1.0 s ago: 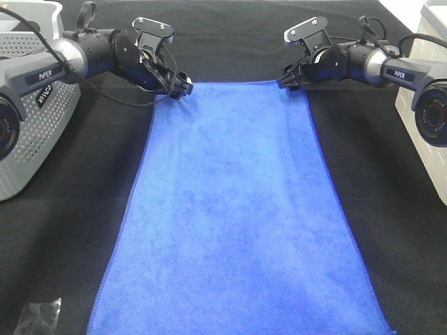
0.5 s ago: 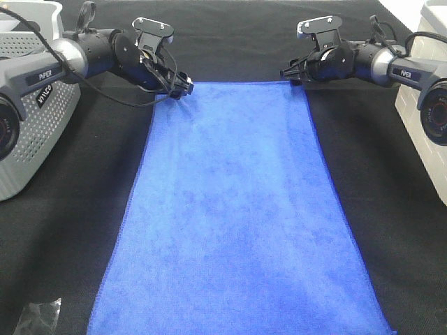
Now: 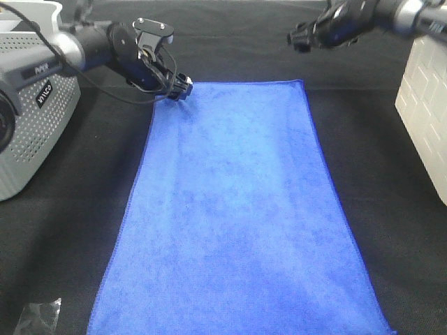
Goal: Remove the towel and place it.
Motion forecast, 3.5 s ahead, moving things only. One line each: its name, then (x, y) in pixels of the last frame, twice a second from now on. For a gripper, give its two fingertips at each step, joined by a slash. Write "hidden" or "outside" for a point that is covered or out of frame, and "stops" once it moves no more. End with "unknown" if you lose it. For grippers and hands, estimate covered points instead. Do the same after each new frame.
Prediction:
left gripper: (177, 98)/(189, 94) (172, 72)/(180, 68) outside outside outside outside outside outside
right gripper: (289, 38)/(299, 50) (305, 30)/(346, 28) outside outside outside outside outside outside

